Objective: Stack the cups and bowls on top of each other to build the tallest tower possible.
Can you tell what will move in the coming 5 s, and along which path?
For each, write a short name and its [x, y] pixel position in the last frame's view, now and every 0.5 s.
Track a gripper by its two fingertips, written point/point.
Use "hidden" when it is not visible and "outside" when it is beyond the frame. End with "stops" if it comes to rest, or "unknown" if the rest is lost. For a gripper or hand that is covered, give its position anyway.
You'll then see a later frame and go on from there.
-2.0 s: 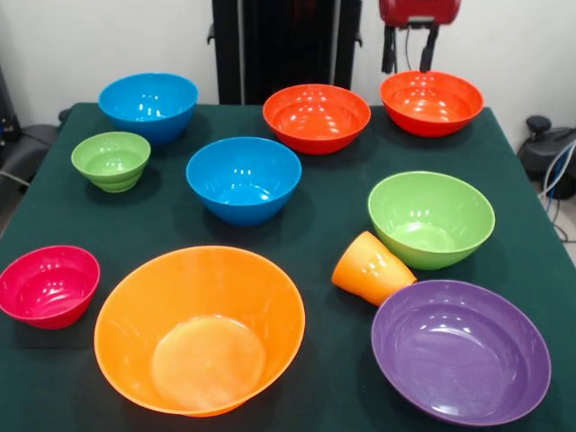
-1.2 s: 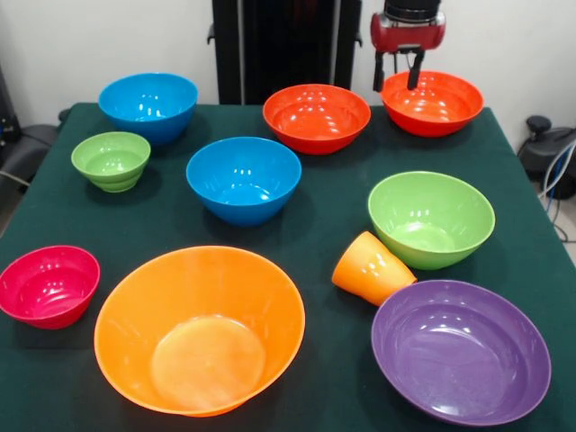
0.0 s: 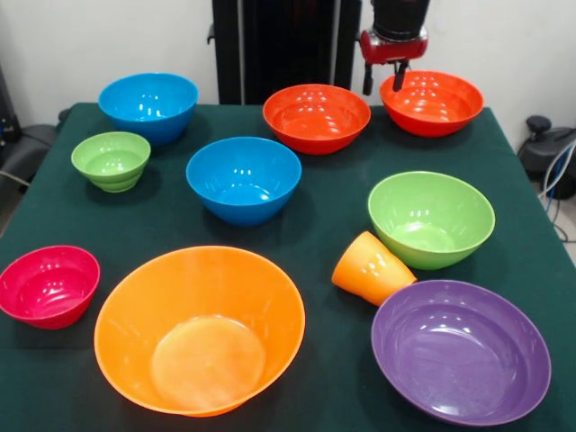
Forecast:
red bowl: [431, 104] [425, 84] [428, 91] [430, 91] [435, 89] [440, 82] [463, 74] [457, 63] [425, 42] [442, 46] [462, 61]
robot gripper: [366, 94]/[396, 90] [375, 92]/[386, 88] [375, 91]/[386, 87] [379, 83]/[389, 80] [383, 66]/[394, 63] [382, 55]/[394, 51] [399, 51]/[412, 46] [385, 44]/[400, 36] [351, 26]/[365, 20] [366, 30]/[381, 24] [382, 45]/[397, 38]

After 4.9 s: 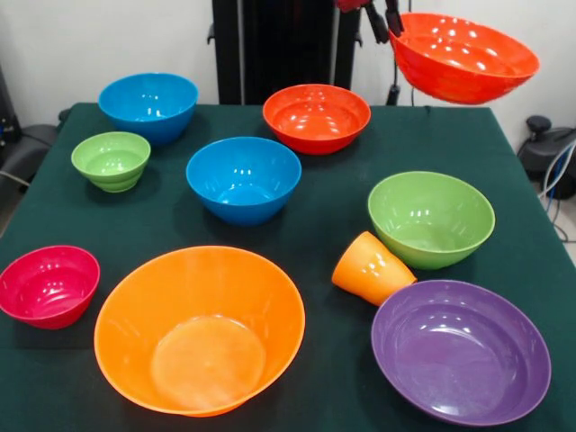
red bowl: [462, 58] [461, 76] [454, 93] [483, 123] [377, 204] [324, 244] stops
large green bowl: [431, 220] [431, 220] [431, 220] [431, 220] [442, 224] [467, 232] [490, 239] stops
orange cup: [373, 270] [373, 270] [373, 270] [373, 270] [343, 314] [331, 341] [336, 347] stops
robot gripper: [383, 42]/[398, 35] [378, 58]/[393, 50] [370, 73]/[386, 65] [392, 85]/[419, 72] [386, 88]/[431, 68] [383, 90]/[437, 67] [382, 88]/[437, 64] [371, 72]/[424, 50] [359, 52]/[407, 33] [364, 77]/[408, 64] [375, 85]/[413, 78]

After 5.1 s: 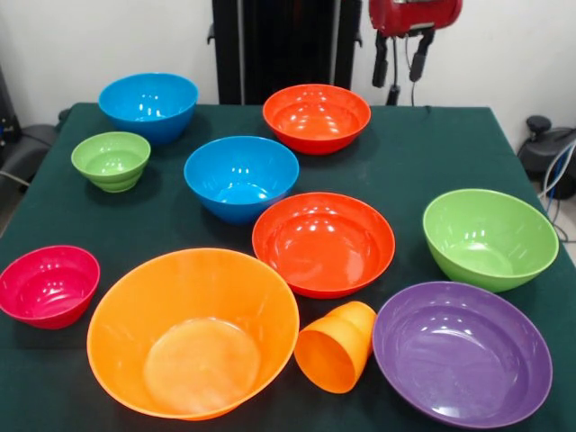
robot gripper: [378, 85]/[414, 80] [355, 91]/[390, 88] [339, 105]/[377, 102] [331, 124]/[374, 120] [326, 127]/[365, 123] [317, 122]/[354, 119] [306, 120]/[341, 118] [306, 124]/[340, 122] [302, 121]/[336, 121] [306, 126]/[339, 124] [309, 130]/[342, 128]

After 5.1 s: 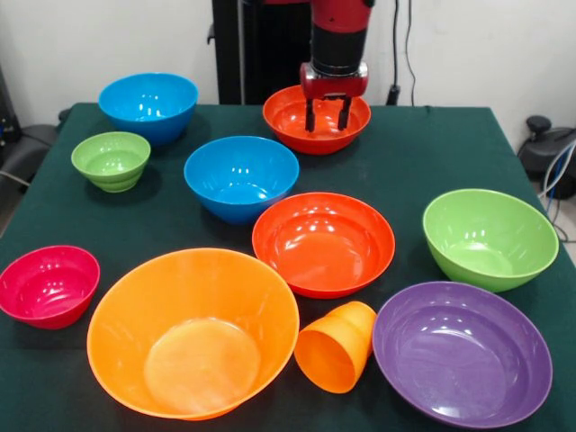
red bowl: [317, 119] [317, 119] [317, 119] [317, 119] [317, 119] [314, 118] [309, 117] [301, 117] stops
robot gripper: [310, 131]/[342, 129] [309, 129]/[341, 127] [314, 119]/[346, 118] [332, 99]/[367, 100] [359, 96]/[396, 96] [373, 104]/[407, 102] [360, 106]/[391, 105] [350, 104]/[381, 103] [345, 98]/[377, 97] [338, 95]/[371, 95] [335, 102]/[368, 104]

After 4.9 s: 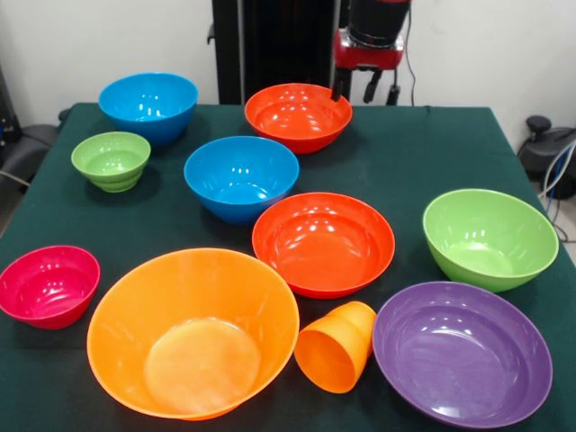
red bowl: [298, 118] [298, 118] [305, 118] [303, 120] [300, 106] [293, 44] [305, 36] [333, 74] [320, 102] [287, 126] [275, 131]
robot gripper: [335, 99]/[367, 101] [337, 116]/[369, 117] [341, 118]/[364, 119] [343, 116]/[356, 116] [342, 99]/[354, 99] [337, 31]/[349, 30] [349, 17]/[362, 17] [373, 54]/[387, 50] [369, 84]/[383, 85] [339, 110]/[352, 112] [327, 115]/[338, 118]

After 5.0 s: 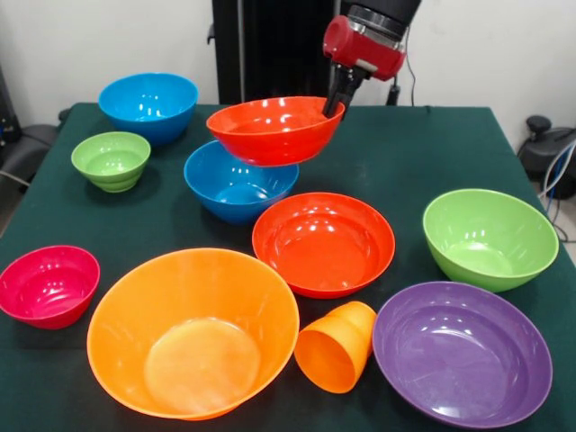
red bowl: [275, 131] [263, 133] [229, 138] [236, 151] [239, 154] [239, 154] [239, 155] [243, 155] [243, 155] [243, 155] [250, 152]
robot gripper: [327, 115]/[338, 118] [314, 119]/[326, 121] [280, 125]/[293, 129] [265, 131]/[296, 137] [269, 138]/[304, 146] [277, 142]/[308, 148] [288, 143]/[301, 145] [292, 145]/[305, 147] [283, 143]/[316, 149] [285, 143]/[321, 149] [296, 130]/[333, 137]

